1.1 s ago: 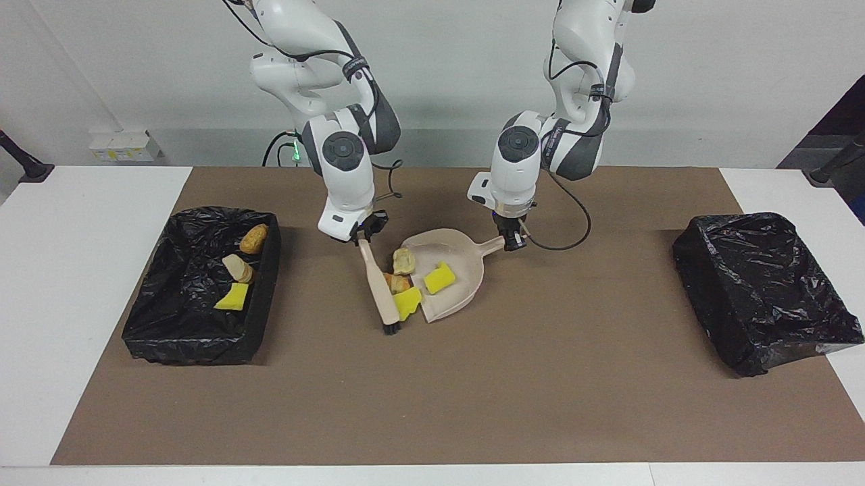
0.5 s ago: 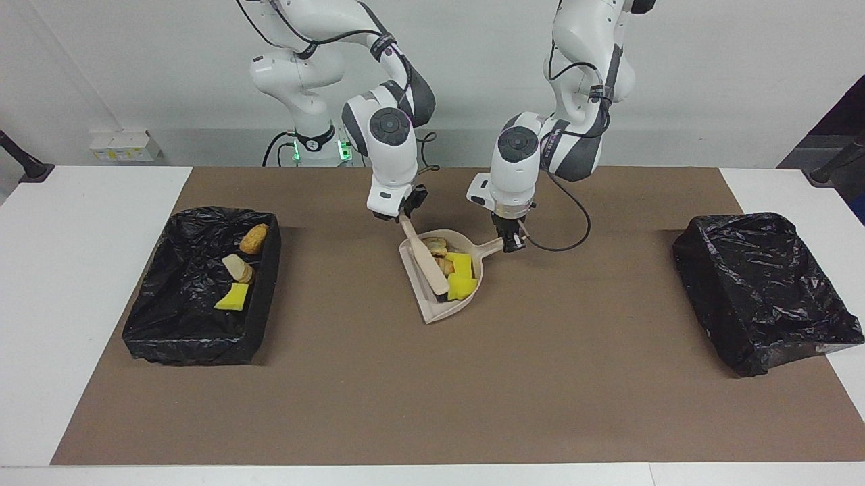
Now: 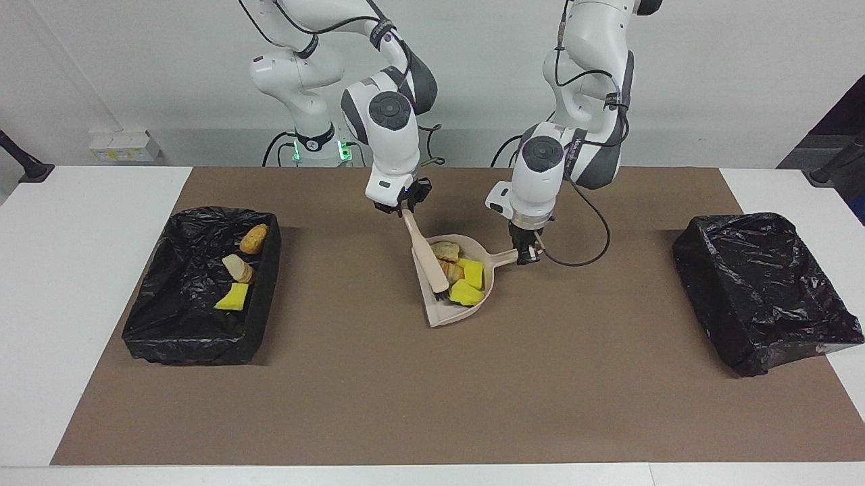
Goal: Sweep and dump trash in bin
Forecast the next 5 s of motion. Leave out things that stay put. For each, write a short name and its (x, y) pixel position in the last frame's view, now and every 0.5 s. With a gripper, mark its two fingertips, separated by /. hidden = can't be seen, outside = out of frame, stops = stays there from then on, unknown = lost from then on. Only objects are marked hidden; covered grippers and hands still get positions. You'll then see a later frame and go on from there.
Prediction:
beige hand brush: (424, 252) (395, 237) (390, 223) (441, 197) (467, 195) stops
beige dustpan: (458, 277) (482, 281) (514, 281) (568, 270) (647, 264) (731, 255) (786, 255) (817, 263) (833, 254) (834, 242) (785, 248)
yellow sponge piece: (472, 273) (497, 279) (529, 282) (583, 271) (664, 264) (747, 251) (797, 251) (808, 260) (800, 266) (781, 277) hidden
yellow sponge piece: (465, 293) (486, 303) (517, 306) (573, 295) (657, 290) (743, 279) (792, 281) (797, 295) (797, 314) (803, 328) (803, 328)
pale bread piece: (445, 251) (471, 254) (504, 254) (554, 240) (629, 234) (707, 227) (750, 229) (755, 249) (760, 260) (770, 263) hidden
striped croissant piece: (449, 270) (475, 275) (506, 277) (559, 266) (636, 259) (719, 251) (765, 252) (759, 272) stops
robot's left gripper: (517, 254)/(521, 264) (544, 264)/(548, 274) (581, 271)/(585, 282) (642, 260)/(647, 272) (725, 248)/(732, 260) (808, 228)/(817, 240) outside outside outside outside (858, 179)/outside
robot's right gripper: (400, 215)/(410, 212) (377, 196)/(388, 193) (374, 180)/(386, 179) (434, 156)/(444, 156) (462, 160)/(471, 160) (462, 164)/(471, 164) (460, 170)/(471, 170) (443, 181)/(476, 184) (404, 173)/(439, 178) (318, 160)/(356, 167) (260, 160)/(302, 170)

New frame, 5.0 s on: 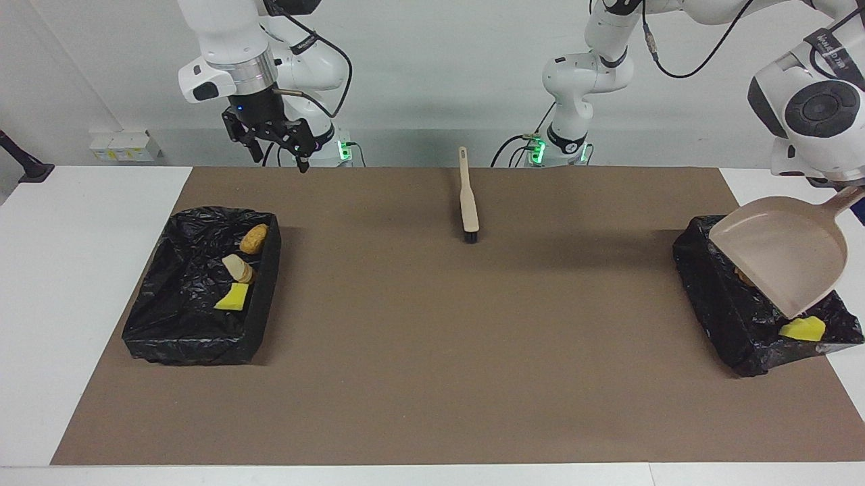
beige dustpan: (785, 248) (696, 269) (598, 289) (514, 314) (477, 323) stops
robot's left gripper: (858, 179)/outside (745, 194)/(761, 201) (618, 216)/(633, 221) (516, 250)/(529, 253) (480, 259)/(493, 261) (489, 259)/(527, 263) (558, 269)/(598, 271) (625, 252)/(669, 256) (650, 238)/(694, 242) (663, 223)/(707, 226) (676, 176)/(720, 178)
robot's right gripper: (260, 160)/(302, 170) (234, 168)/(279, 180) (231, 165)/(275, 178) (227, 167)/(273, 177) (223, 168)/(270, 176) stops

